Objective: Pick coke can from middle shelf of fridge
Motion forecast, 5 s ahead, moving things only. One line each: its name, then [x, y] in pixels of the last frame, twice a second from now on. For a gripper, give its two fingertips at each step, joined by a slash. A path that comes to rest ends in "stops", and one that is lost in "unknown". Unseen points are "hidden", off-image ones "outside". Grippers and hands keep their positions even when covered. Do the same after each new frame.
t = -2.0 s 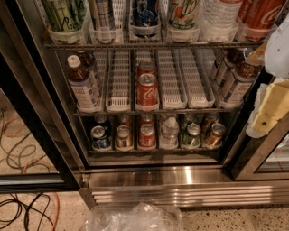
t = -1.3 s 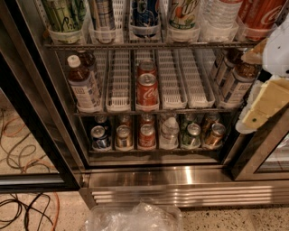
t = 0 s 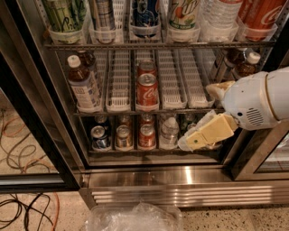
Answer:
robot gripper with yellow fingers: [181, 145]/[207, 88] [169, 150]/[201, 96] [137, 169]/[185, 119] [120, 180]/[170, 139] [103, 191]/[154, 158] [104, 187]/[156, 155] [104, 182]/[158, 152] [112, 163]/[171, 133] [118, 153]/[180, 121] [115, 153]/[176, 118] [115, 148]/[177, 114]

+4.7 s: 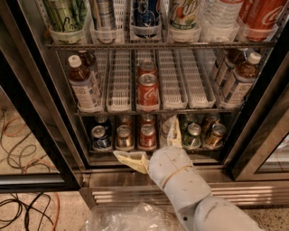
robot gripper with yellow fingers: [114, 153]/[175, 116] [116, 146]/[178, 112] [119, 140]/[180, 108] [120, 134]/[180, 105] [120, 126]/[176, 103] [126, 115]/[163, 102] [128, 113]/[159, 101] [124, 114]/[165, 99] [125, 113]/[168, 97] [125, 110]/[164, 93] [127, 106]/[161, 90]

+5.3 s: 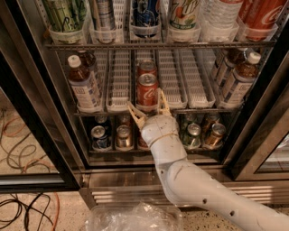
red Coca-Cola can: [147, 91] [147, 91] [147, 91] [147, 91] [148, 89] [147, 89] [147, 89] [147, 85] [145, 77] [146, 77] [149, 88]
red Coca-Cola can: [147, 76] [147, 76] [147, 76] [147, 75] [147, 74] [147, 74] [147, 74] [147, 74] [147, 74] hidden [146, 83]
robot gripper with yellow fingers: [128, 102]/[159, 89] [128, 99]/[160, 85] [128, 96]/[161, 82] [129, 91]/[161, 79] [131, 85]/[162, 77] [133, 84]/[160, 77] [134, 84]/[159, 77] [133, 81]/[159, 74] [130, 72]/[157, 67] [132, 73]/[158, 67] [135, 87]/[161, 75]

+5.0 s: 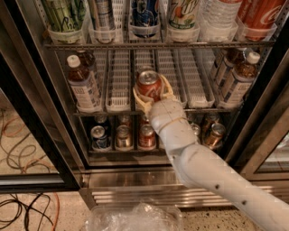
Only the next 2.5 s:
red Coca-Cola can: [149, 88] [162, 96] [164, 99] [160, 102] [153, 106] [131, 148]
red Coca-Cola can: [146, 83] [147, 91] stops
robot gripper with yellow fingers: [135, 87]/[161, 75] [147, 100]/[172, 83] [148, 104]/[173, 86] [144, 108]/[168, 89] [136, 113]/[161, 91] [113, 159]/[137, 130]

